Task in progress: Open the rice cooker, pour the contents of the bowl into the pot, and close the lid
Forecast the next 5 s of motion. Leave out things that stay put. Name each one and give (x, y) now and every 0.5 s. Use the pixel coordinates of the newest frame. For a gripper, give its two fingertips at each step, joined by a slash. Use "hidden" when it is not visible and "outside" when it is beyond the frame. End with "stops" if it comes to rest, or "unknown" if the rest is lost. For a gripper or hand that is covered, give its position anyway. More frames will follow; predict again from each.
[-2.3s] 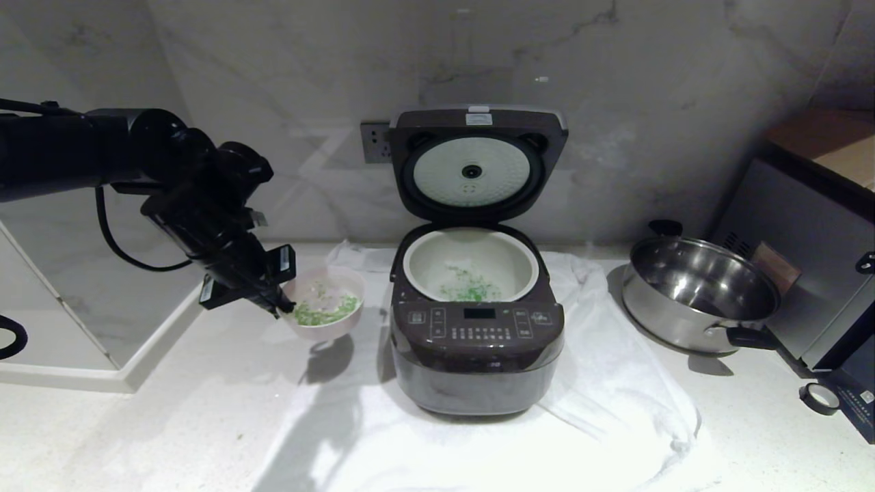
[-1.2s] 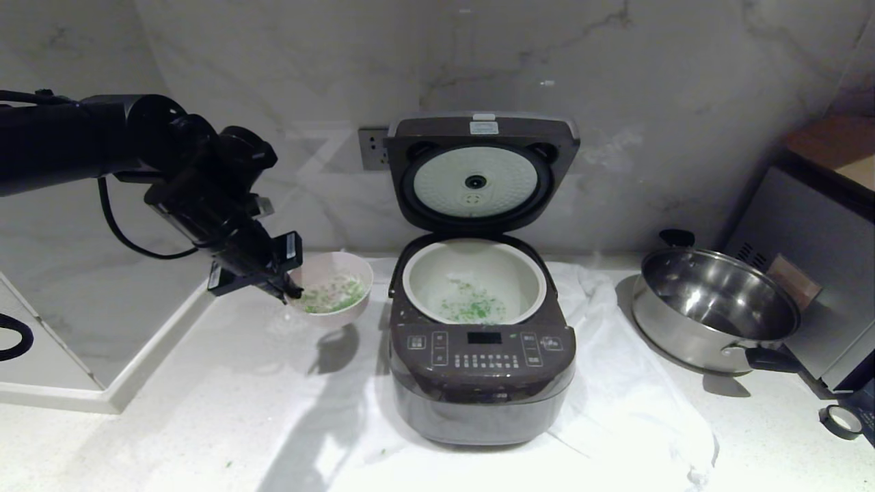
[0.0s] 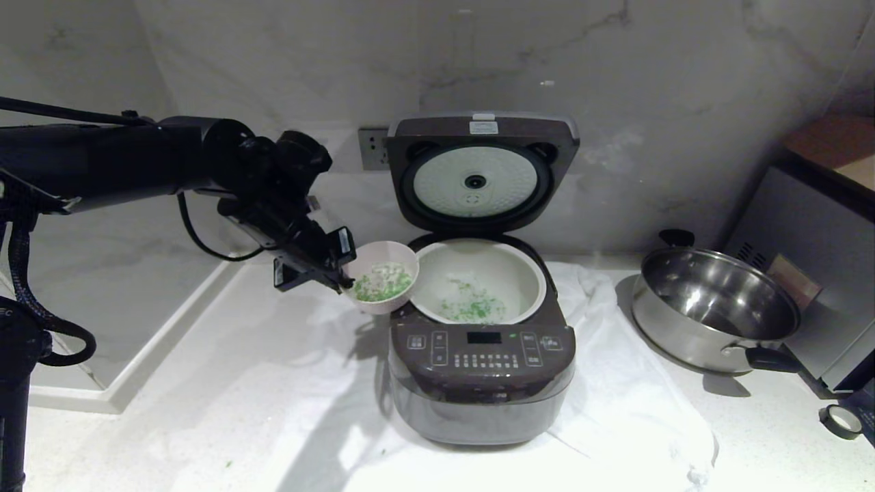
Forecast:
pink bowl: (380, 277) (428, 274) (462, 267) (455, 267) (459, 259) (477, 244) (502, 240) (507, 234) (507, 230) (493, 225) (477, 228)
robot's left gripper: (348, 288)/(350, 287) (391, 286)/(393, 285) (433, 273)/(435, 273) (424, 270)/(426, 269) (430, 265)/(432, 265) (449, 250)/(451, 250) (473, 243)/(475, 243) (474, 236)/(475, 236) (470, 233)/(472, 233) (456, 220)/(458, 220) (442, 218)/(444, 218)

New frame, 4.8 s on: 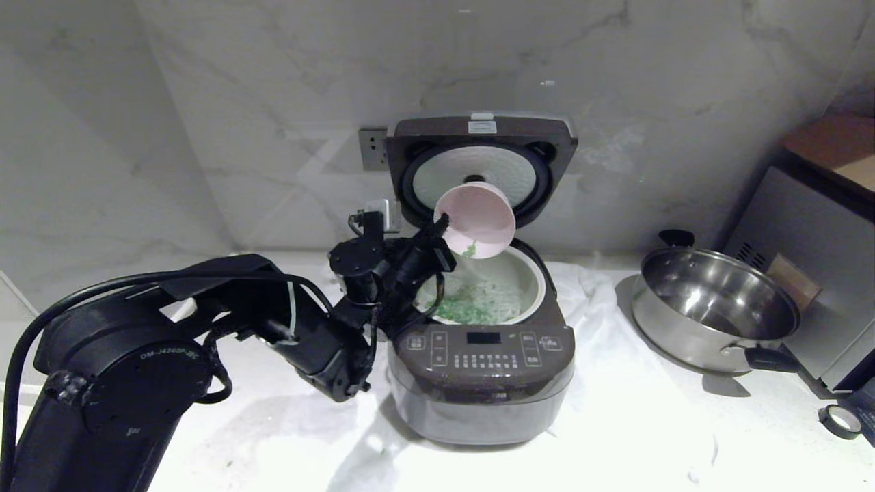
pink bowl: (474, 220) (481, 241) (475, 241) (458, 236) (445, 225) (448, 223) (446, 282) (438, 270) (435, 239) (417, 228) (386, 249)
robot's left gripper: (444, 220)/(445, 220) (446, 219)/(447, 219) (450, 240)/(451, 241) (428, 214)/(430, 215) (412, 246)/(414, 246) (416, 210)/(418, 210) (423, 269)/(424, 269) (412, 266)/(414, 266) (408, 238)/(409, 238) (393, 215)/(395, 215) (355, 250)/(356, 250)

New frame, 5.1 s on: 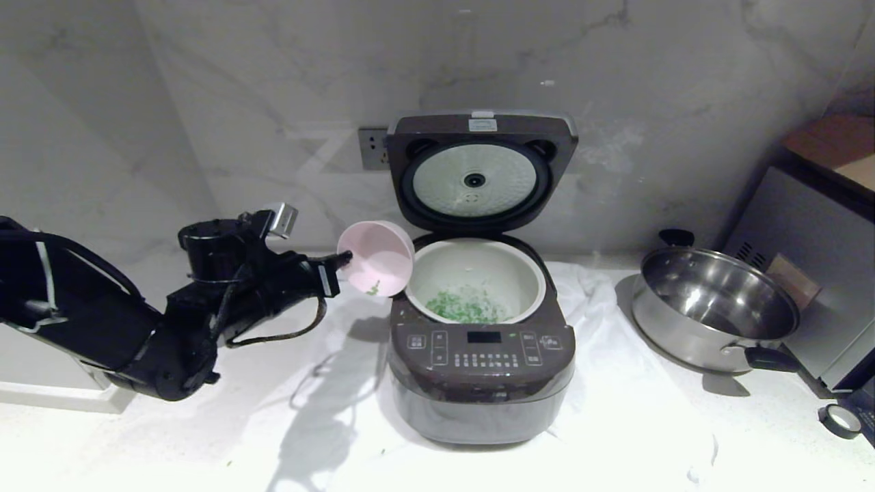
pink bowl: (376, 258) (313, 269) (266, 316) (233, 396) (195, 438) (141, 458) (124, 461) (118, 459) stops
robot's left gripper: (345, 256)/(347, 256) (283, 270)/(285, 270) (221, 315)/(223, 315) (194, 399)/(196, 398) (153, 451)/(156, 450) (98, 483)/(101, 482) outside (65, 479)/(68, 477) outside (75, 485)/(77, 483) outside/(90, 478)

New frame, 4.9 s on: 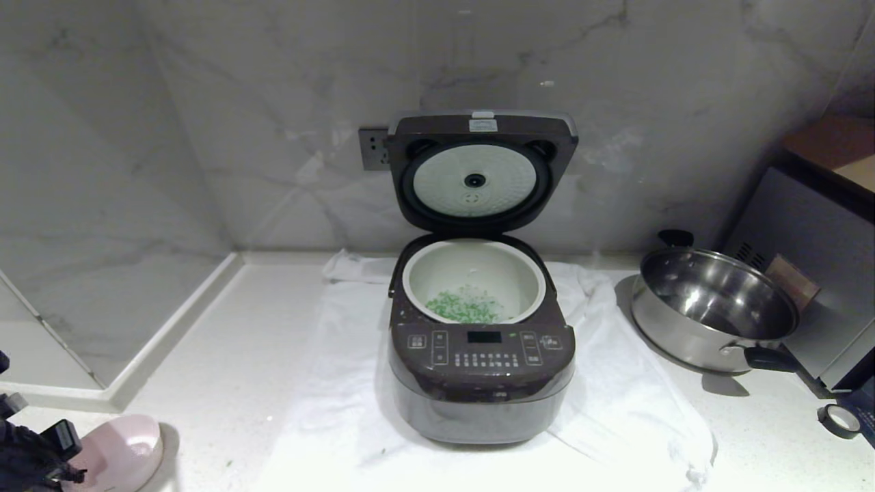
robot's left gripper: (72, 490)/(82, 483) outside/(100, 460) (36, 491)/(113, 439) (79, 472)/(164, 428) (154, 420)/(235, 392) (249, 347)/(293, 332) (307, 278)/(309, 277) (357, 185)/(359, 184) (392, 123)/(394, 122) (406, 84)/(408, 83) (423, 96)/(425, 95)

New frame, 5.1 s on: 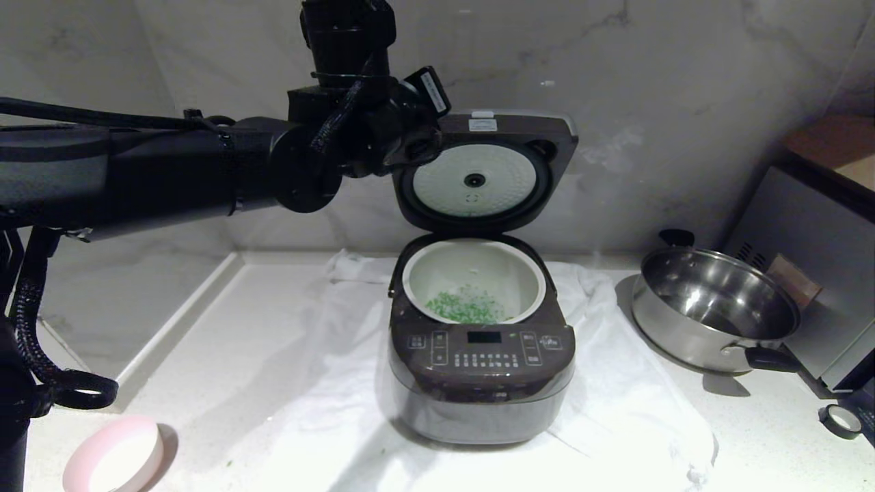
rice cooker lid: (479, 172) (479, 176) (481, 187) (482, 215) (483, 232) (483, 238) (483, 247) (483, 252) (482, 258) (481, 263) (481, 266)
robot's left gripper: (423, 99)/(425, 98) (420, 110)/(422, 109) (409, 140)/(411, 139) (410, 187)/(412, 186) (410, 212)/(412, 211) (403, 226)/(405, 225) (400, 242)/(403, 242) (407, 247)/(409, 247) (405, 250)/(408, 249) (410, 252)/(412, 251) (426, 275)/(428, 276)
robot's right gripper: outside outside outside outside outside outside (710, 119)/(711, 120) (590, 179)/(591, 180) (538, 251)/(539, 251) (539, 269)/(540, 270) (541, 271)/(542, 271)

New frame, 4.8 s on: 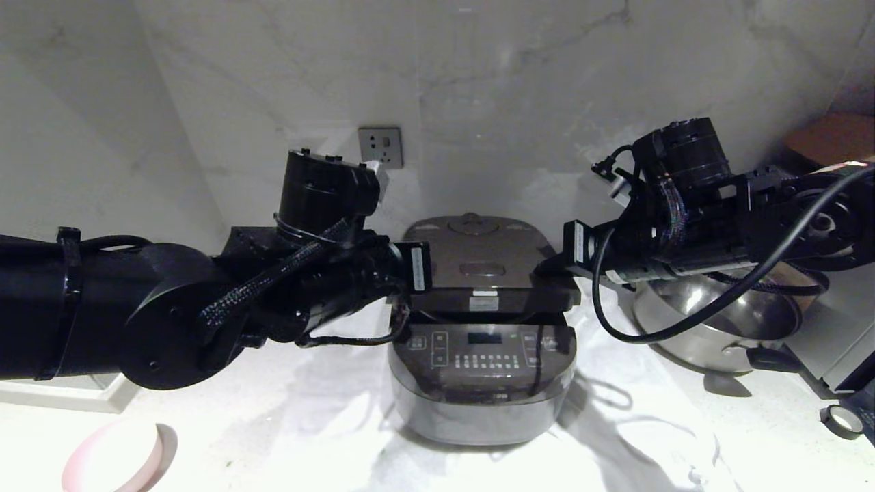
robot's left gripper: (418, 259)/(420, 259) (430, 284)/(433, 284) (426, 258)/(429, 258) (416, 281)/(418, 281) (416, 292)/(418, 292) (418, 277)/(420, 277) (419, 259)/(421, 259) (427, 290)/(429, 290) (432, 309)/(434, 309) (434, 301)/(436, 301) (424, 261)/(426, 261)
robot's right gripper: (540, 269)/(541, 269) (540, 271)/(541, 272) (535, 281)/(536, 281) (529, 289)/(530, 290) (526, 295)/(527, 295) (527, 287)/(528, 288) (529, 267)/(530, 267) (516, 302)/(517, 303) (529, 302)/(530, 302) (532, 294)/(533, 295) (526, 280)/(527, 280)

